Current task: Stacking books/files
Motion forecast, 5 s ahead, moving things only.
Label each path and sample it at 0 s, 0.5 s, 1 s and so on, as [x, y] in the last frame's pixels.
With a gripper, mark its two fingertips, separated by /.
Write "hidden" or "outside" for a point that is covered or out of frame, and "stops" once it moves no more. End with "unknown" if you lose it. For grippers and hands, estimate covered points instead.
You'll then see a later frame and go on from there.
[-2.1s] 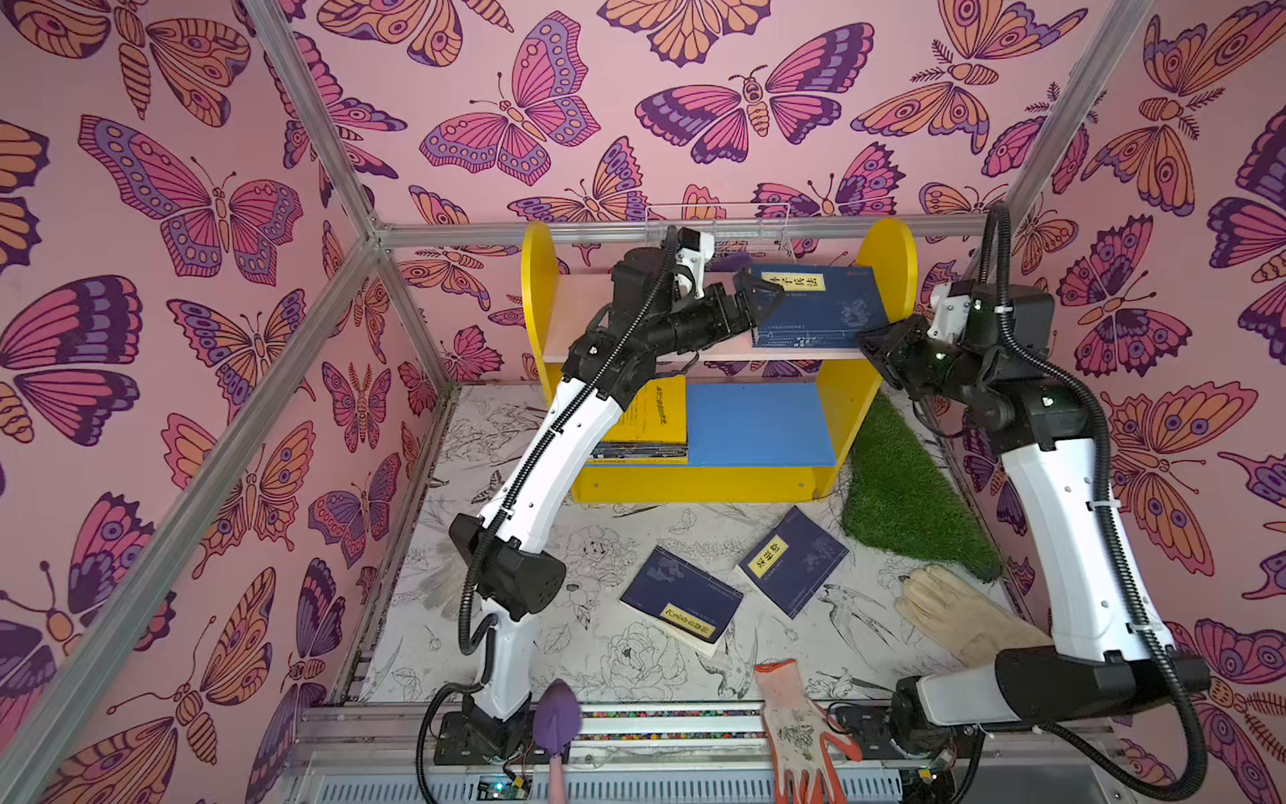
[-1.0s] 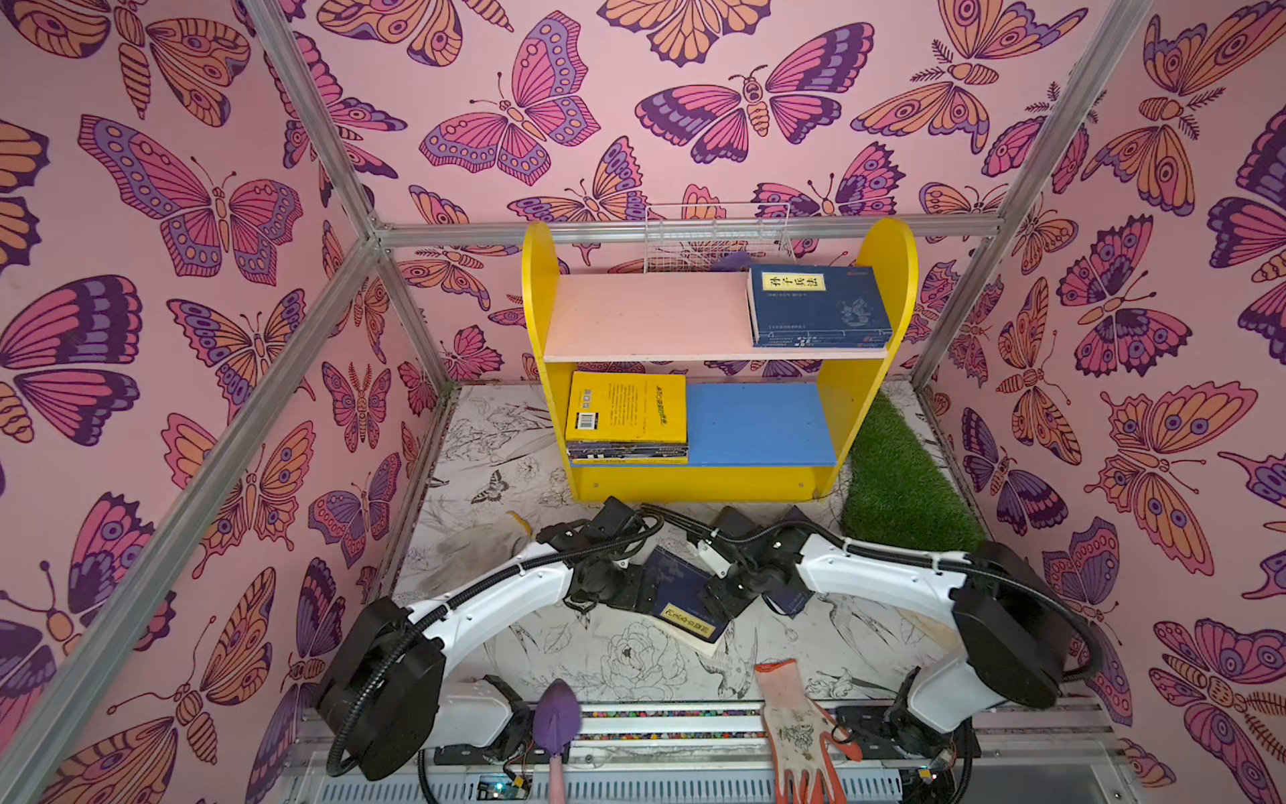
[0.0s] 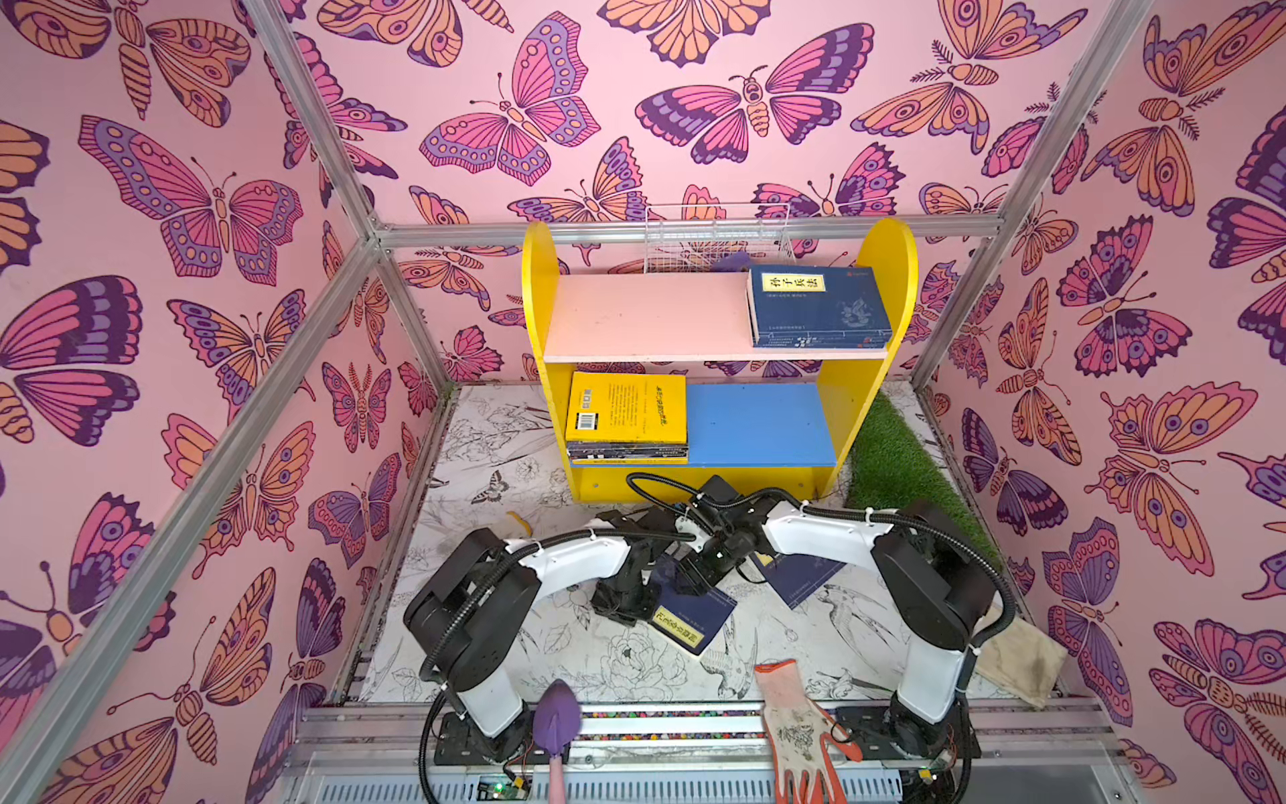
dark blue book with yellow label: [679, 601] [679, 601] [681, 596] [683, 591] [717, 420] [770, 280] [814, 256] [813, 249] [809, 246] [803, 260] [808, 256]
robot's left gripper: [632, 625]/[634, 625] [633, 624]/[634, 625] [645, 608]/[646, 608] [637, 580]/[638, 580] [585, 546]/[599, 541] [600, 537]/[609, 534] [644, 439]/[679, 437] [722, 312]/[740, 282] [742, 297]/[752, 266] [753, 280]/[753, 279] [749, 268]/[751, 266]
robot's right gripper: [675, 592]/[694, 575] [681, 591]/[694, 578] [673, 579]/[681, 572] [682, 575]/[684, 574] [703, 450]/[705, 448] [793, 276]/[795, 279] [826, 276]/[825, 281] [826, 265]/[826, 269] [820, 262]/[820, 266] [813, 282]/[812, 286] [865, 305]/[870, 331]

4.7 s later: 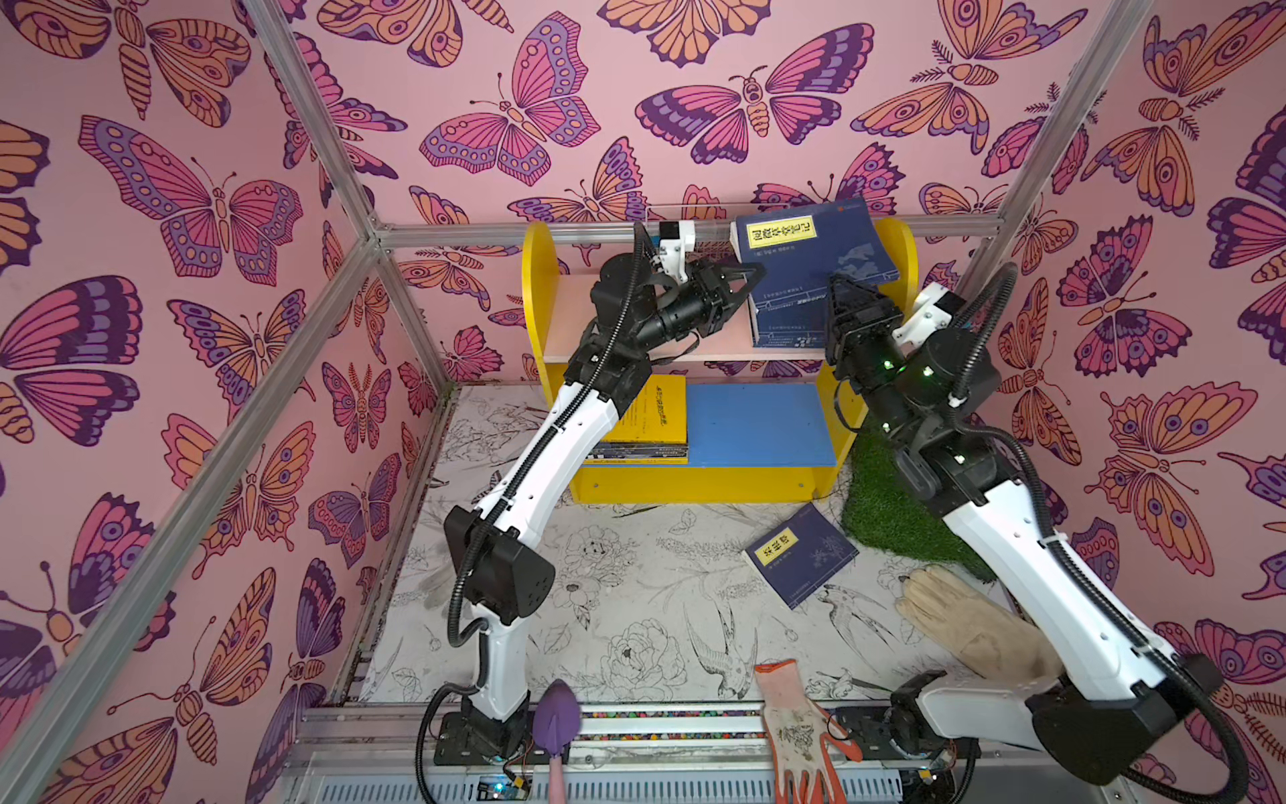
dark blue book with yellow label: [814, 253] [804, 258] [802, 267] [814, 282] [813, 286] [809, 287] [806, 285] [812, 289] stops
robot's left gripper: [764, 271]/[765, 269] [751, 267]/[753, 264] [754, 275]/[755, 272] [777, 290]/[778, 288] [766, 297]/[782, 263] [760, 301]/[783, 264] [769, 299]/[795, 259] [733, 310]/[760, 270] [738, 294]/[738, 294] [756, 291]/[757, 291] [761, 294]/[762, 294]
robot's right gripper: [833, 276]/[830, 297] [895, 340]/[908, 363] [918, 373]/[940, 394] [913, 375]/[934, 396] [885, 366]/[908, 383] [820, 294]/[844, 305] [800, 300]/[818, 309] [826, 302]/[841, 315] [829, 303]/[841, 314] [833, 307]/[845, 318] [872, 306]/[890, 317]

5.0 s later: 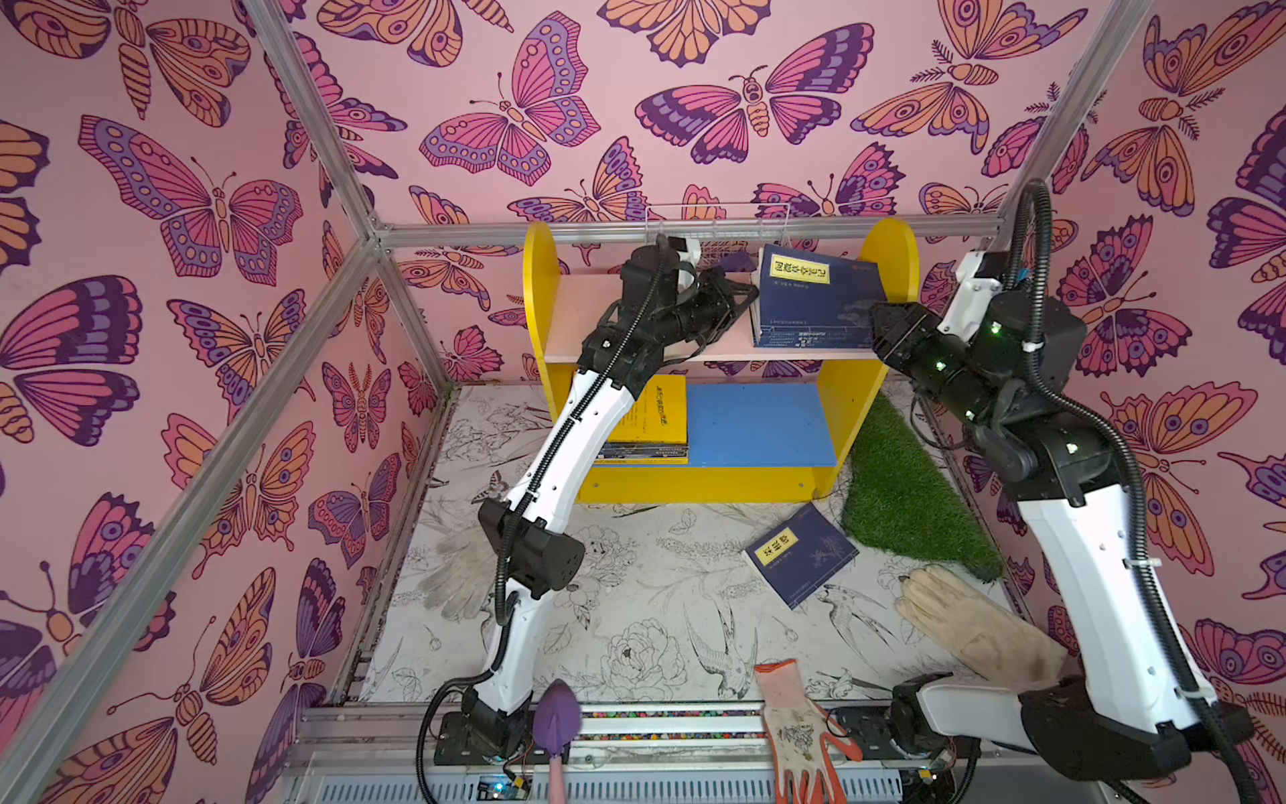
dark blue book with yellow label: [800, 555] [800, 555] [800, 555] [800, 555] [816, 564] [827, 570] [825, 568] [822, 565] [819, 557] [820, 522] [829, 386]
robot's left gripper: [761, 294]/[762, 294] [716, 297]/[728, 288] [727, 471]/[754, 482] [736, 523]/[775, 552] [763, 543]/[788, 561] [790, 565]/[790, 565] [795, 555]/[796, 555] [791, 553]/[807, 563] [787, 549]/[789, 550] [776, 553]/[793, 564] [728, 512]/[758, 527]
robot's right gripper: [872, 306]/[890, 317] [854, 374]/[871, 383] [843, 502]/[867, 516] [834, 569]/[861, 590] [831, 572]/[857, 592] [836, 568]/[861, 588] [848, 569]/[872, 592] [841, 563]/[862, 584] [812, 535]/[820, 550] [826, 549]/[828, 551] [860, 382]/[861, 381]

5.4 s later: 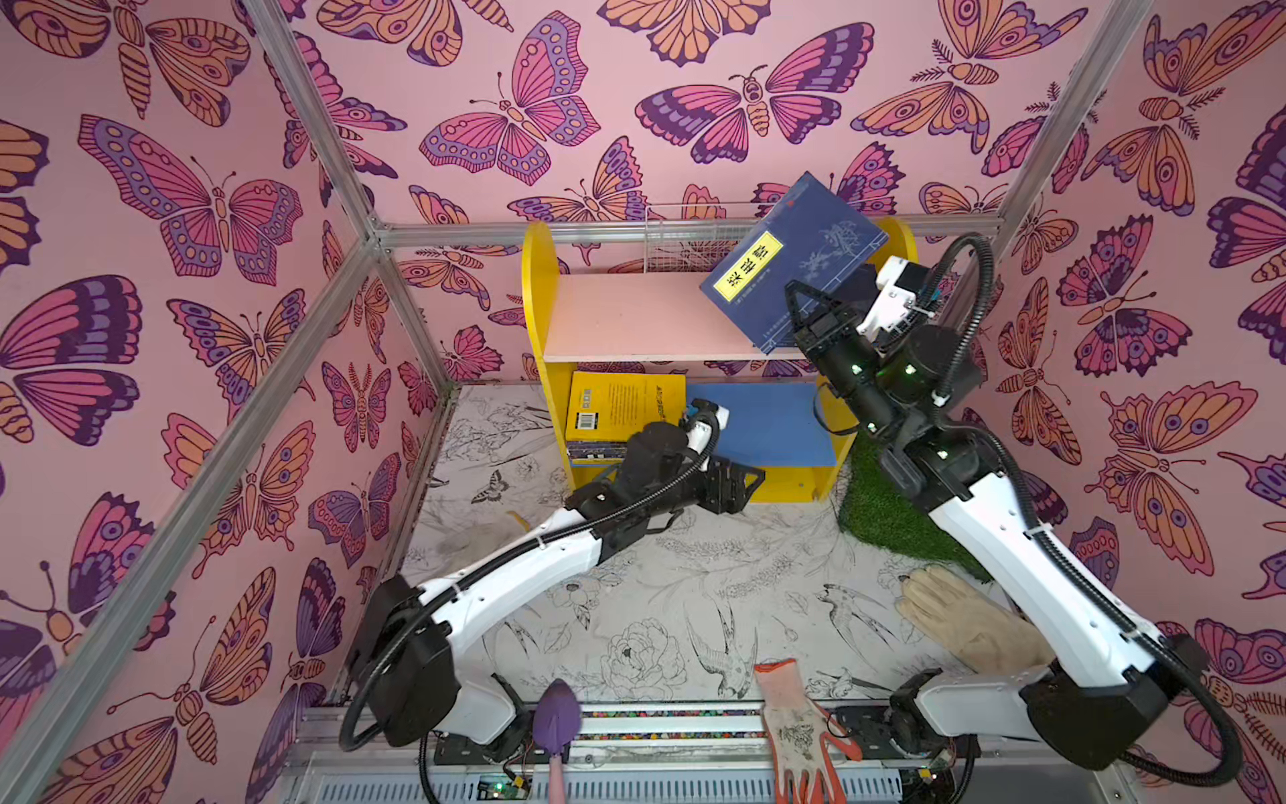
dark blue book with yellow label: [794, 263] [828, 211] [814, 223] [788, 251] [782, 183] [791, 237] [803, 277] [804, 282] [800, 283] [800, 283] [813, 285]
robot's left gripper: [730, 461]/[764, 473] [719, 332]/[733, 310] [735, 318]/[742, 300] [742, 302]/[742, 302] [736, 227]/[738, 225] [730, 278]/[732, 276] [767, 300]/[768, 298] [747, 296]/[767, 262] [720, 297]/[754, 271] [706, 281]/[719, 272] [736, 277]/[747, 271]
robot's right gripper: [793, 283]/[794, 286] [820, 240]/[820, 243] [807, 249]/[808, 252] [785, 276]/[786, 279] [821, 310]/[829, 322] [952, 366]/[965, 378] [937, 378]/[951, 389] [923, 379]/[933, 387] [913, 381]/[920, 386] [914, 385]/[920, 389] [932, 390]/[938, 394]

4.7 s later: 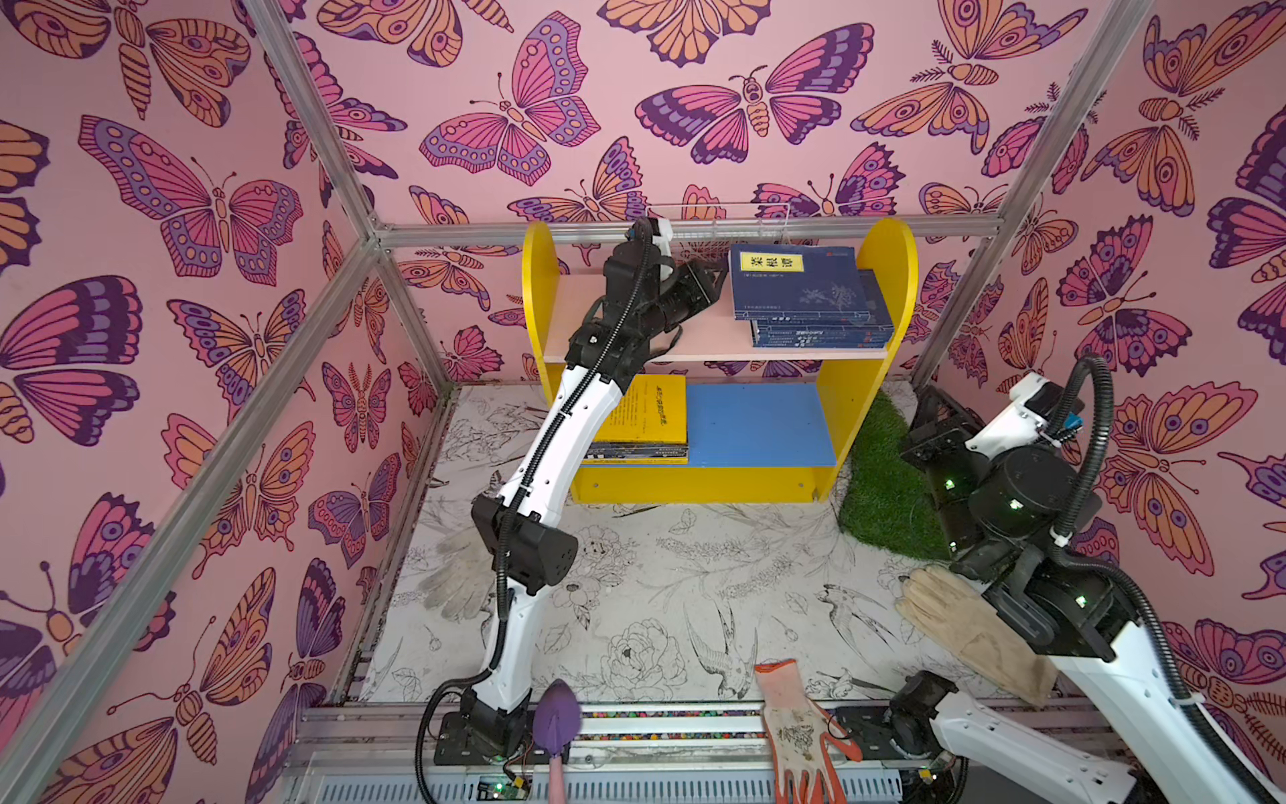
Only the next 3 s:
robot's left gripper: [718, 276]/[730, 268] [752, 283]/[763, 277] [725, 283]/[764, 263] [672, 305]/[730, 292] [479, 493]/[537, 476] [471, 523]/[520, 510] [492, 497]/[541, 491]
robot's right gripper: [926, 388]/[932, 392] [930, 393]/[936, 397] [879, 374]/[885, 376] [908, 384]/[918, 389] [843, 485]/[900, 493] [851, 501]/[901, 507] [844, 488]/[894, 494]

